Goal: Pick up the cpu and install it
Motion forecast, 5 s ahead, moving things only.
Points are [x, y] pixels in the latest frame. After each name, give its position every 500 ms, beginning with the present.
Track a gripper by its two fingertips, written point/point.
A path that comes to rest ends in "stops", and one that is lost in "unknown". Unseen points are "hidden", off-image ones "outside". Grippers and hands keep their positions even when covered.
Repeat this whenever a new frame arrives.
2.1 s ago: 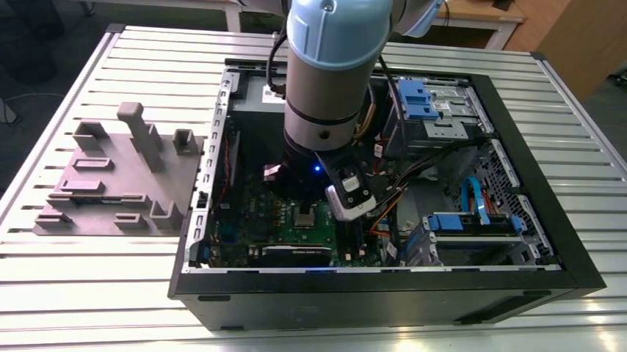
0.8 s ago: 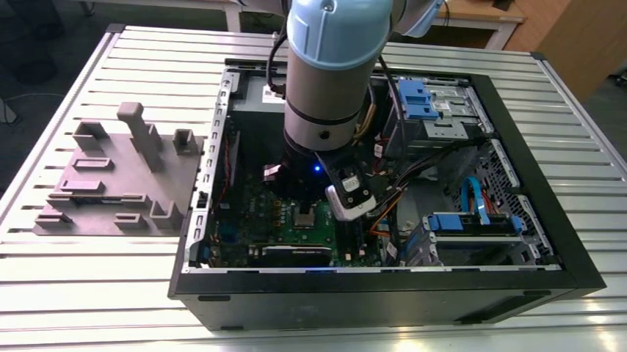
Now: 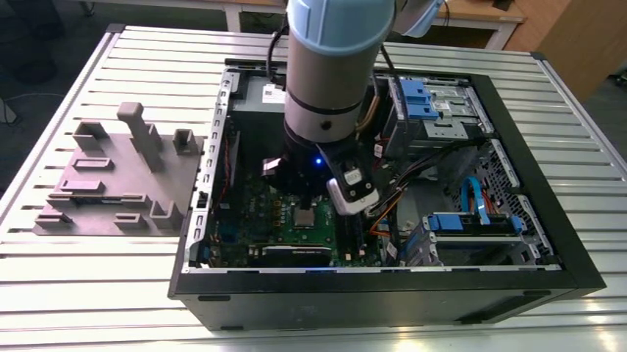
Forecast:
gripper: [307, 207]/[307, 207] [308, 199]/[308, 199] [309, 192]/[309, 192] stops

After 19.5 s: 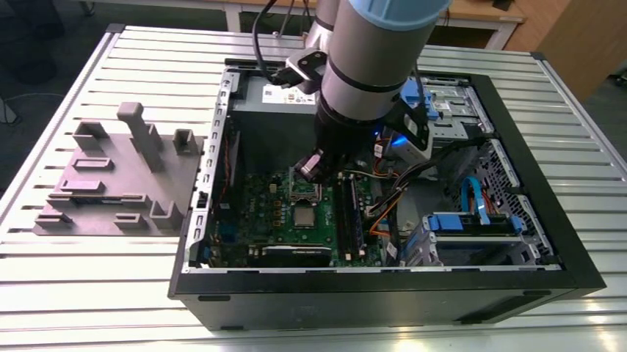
gripper: [328, 183]/[328, 183] [331, 185]/[331, 185] [334, 183]/[334, 184] [333, 185]/[333, 185] [335, 183]/[335, 183] [335, 175]/[335, 175] stops

